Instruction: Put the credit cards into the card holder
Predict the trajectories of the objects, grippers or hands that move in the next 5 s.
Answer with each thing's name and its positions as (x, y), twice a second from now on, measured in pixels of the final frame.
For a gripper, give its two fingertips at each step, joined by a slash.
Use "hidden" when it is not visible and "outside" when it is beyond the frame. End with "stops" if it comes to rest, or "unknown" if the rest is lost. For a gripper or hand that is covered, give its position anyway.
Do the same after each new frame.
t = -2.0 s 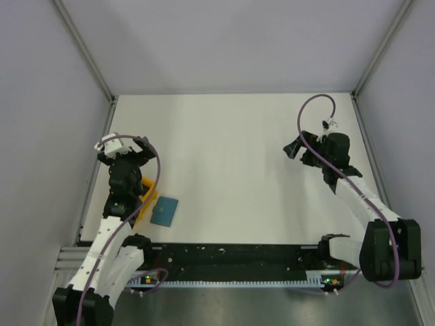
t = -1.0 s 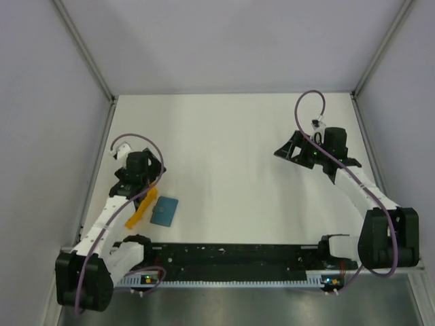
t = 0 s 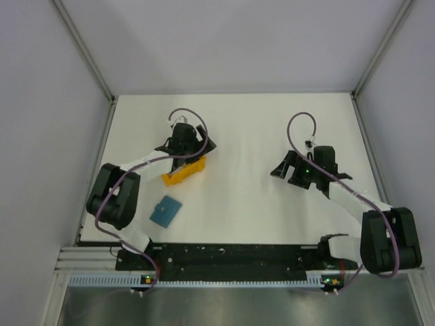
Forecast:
yellow plastic bin: (181, 165) (235, 157) (253, 160) stops
blue card holder: (166, 211) (166, 211) (166, 211) (166, 211) (168, 211) (175, 212) (178, 216) (181, 216) (190, 213) (191, 213) (196, 210)
robot's left gripper: (199, 155)/(215, 145) (253, 153)/(268, 144) (243, 153)/(262, 147) (165, 184)/(183, 171) (146, 206)/(161, 189) (167, 204)/(177, 189) (176, 205)/(186, 192) (176, 204)/(187, 192) (177, 203)/(188, 192) (180, 205)/(192, 195) (187, 207)/(199, 199)
robot's right gripper: (271, 173)/(288, 180) (295, 165)/(314, 175) (290, 167)/(309, 176) (221, 193)/(237, 190) (186, 214)/(201, 215) (182, 208)/(195, 212) (190, 213)/(200, 216) (191, 218)/(192, 218) (212, 186)/(212, 186) (206, 212)/(216, 212) (202, 204)/(209, 207)

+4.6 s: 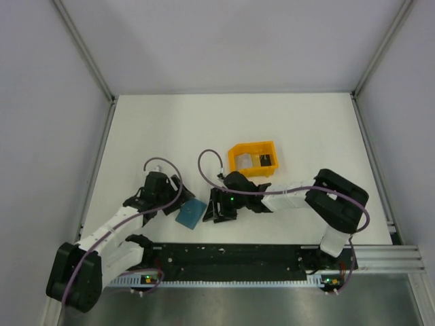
blue card holder: (191, 213) (198, 209) (202, 206) (203, 205) (204, 199) (203, 193) stops
robot's left gripper: (180, 206)/(193, 196) (189, 206)/(201, 197) (176, 196)/(192, 187) (189, 191)/(203, 184) (191, 198)/(204, 192) (191, 215)/(203, 207) (180, 200)/(191, 194) (183, 200)/(194, 195) (188, 197)/(196, 193) (191, 195)/(193, 193) (191, 195)/(193, 193)
robot's right gripper: (204, 219)/(214, 220) (207, 191)/(213, 194) (212, 206)/(222, 206) (205, 225)/(216, 227) (206, 196)/(216, 202) (201, 169)/(212, 170) (210, 184)/(217, 182) (206, 192)/(211, 190) (203, 193)/(209, 192) (201, 197)/(205, 197) (202, 199)/(202, 199)

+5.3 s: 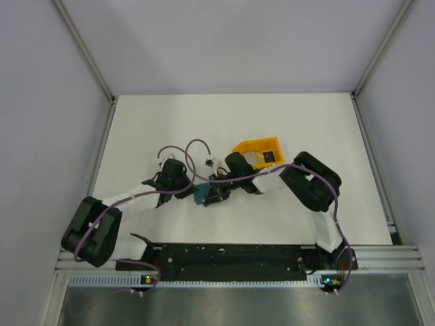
yellow plastic bin: (258, 156) (258, 156) (258, 156) (258, 156) (258, 156) (258, 156) (258, 156) (258, 157) (265, 168) (275, 172) (277, 171)
blue card holder: (206, 194) (209, 194) (205, 198) (203, 201) (200, 204) (199, 203) (198, 199) stops
gold credit card: (259, 158) (259, 158) (259, 158) (259, 158) (259, 158) (259, 158) hidden (260, 159) hidden (277, 174) hidden
robot's left gripper: (194, 192)/(196, 190) (196, 194)/(197, 193) (185, 194)/(193, 190) (192, 193)/(203, 188) (190, 197)/(201, 191) (183, 201)/(195, 195) (187, 203)/(197, 197) (177, 187)/(191, 179) (179, 189)/(193, 182) (183, 190)/(197, 184) (208, 181)/(222, 178)
robot's right gripper: (203, 204)/(203, 204) (215, 213)/(217, 210) (224, 207)/(229, 205) (210, 202)/(216, 204) (212, 194)/(221, 196) (207, 207)/(216, 209) (203, 180)/(211, 182) (238, 149)/(255, 149) (257, 176)/(272, 172) (274, 168)/(288, 166) (267, 176)/(281, 174)

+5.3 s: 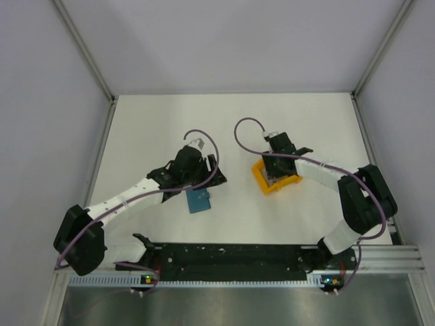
robot's right gripper: (270, 175)/(279, 172) (272, 171)/(276, 170) (272, 170)/(273, 169) (262, 175)/(267, 173) (256, 179)/(266, 176) (255, 176)/(265, 174) (257, 175)/(261, 174) (265, 171)/(265, 171) stops

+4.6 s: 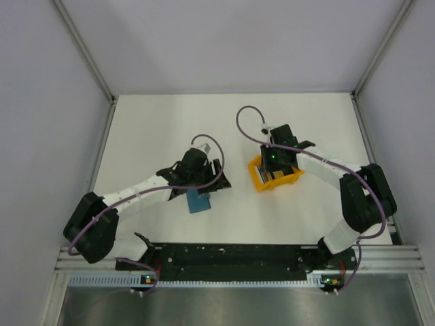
yellow plastic bin: (275, 168) (277, 168) (276, 169) (275, 170) (274, 170) (273, 171) (269, 173) (266, 174) (264, 175) stops
gold credit card: (277, 172) (279, 171) (277, 172) (276, 173) hidden (273, 173) (271, 174) (262, 175) (257, 173) (258, 164) (222, 183)
robot's left gripper: (217, 189)/(230, 185) (217, 189)/(230, 186) (217, 190)/(230, 186) (218, 190)/(231, 187) (219, 191)/(231, 187) (219, 191)/(232, 188) (219, 191)/(232, 188) (219, 191)/(232, 188) (219, 191)/(232, 188) (201, 179)/(216, 175) (160, 200)/(175, 190)
robot's right gripper: (262, 171)/(263, 170) (265, 169)/(265, 169) (260, 169)/(260, 169) (258, 172)/(261, 172) (256, 176)/(261, 176) (255, 175)/(258, 175) (256, 172)/(257, 172) (255, 174)/(256, 174) (257, 174)/(257, 174) (263, 157)/(263, 157) (220, 184)/(220, 184)

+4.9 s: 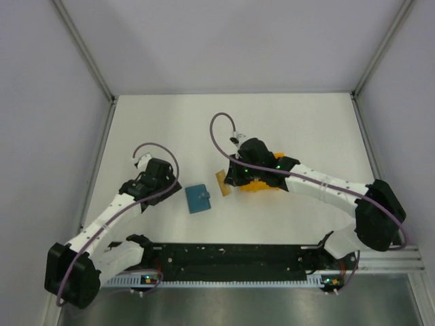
blue card holder: (198, 198) (198, 198) (198, 198) (198, 199) (198, 200) (195, 200) (192, 201) (189, 203) (186, 205) (181, 207) (179, 209)
gold credit card: (224, 183) (208, 189) (205, 190) (207, 192) (208, 193) (205, 194) (196, 194) (192, 197) (190, 201) (187, 202) (186, 204)
robot's left gripper: (163, 196)/(178, 186) (162, 207)/(175, 197) (170, 203)/(184, 194) (176, 203)/(189, 195) (179, 206)/(191, 198) (180, 205)/(190, 199) (173, 196)/(185, 189) (171, 201)/(183, 194) (170, 205)/(183, 196) (174, 204)/(179, 200) (177, 202)/(177, 202)
robot's right gripper: (225, 181)/(225, 181) (196, 188)/(196, 188) (207, 188)/(207, 188) (211, 190)/(211, 190) (211, 190)/(211, 190) (206, 193)/(206, 193) (197, 192)/(197, 192) (191, 197)/(191, 197) (189, 199)/(189, 199) stops

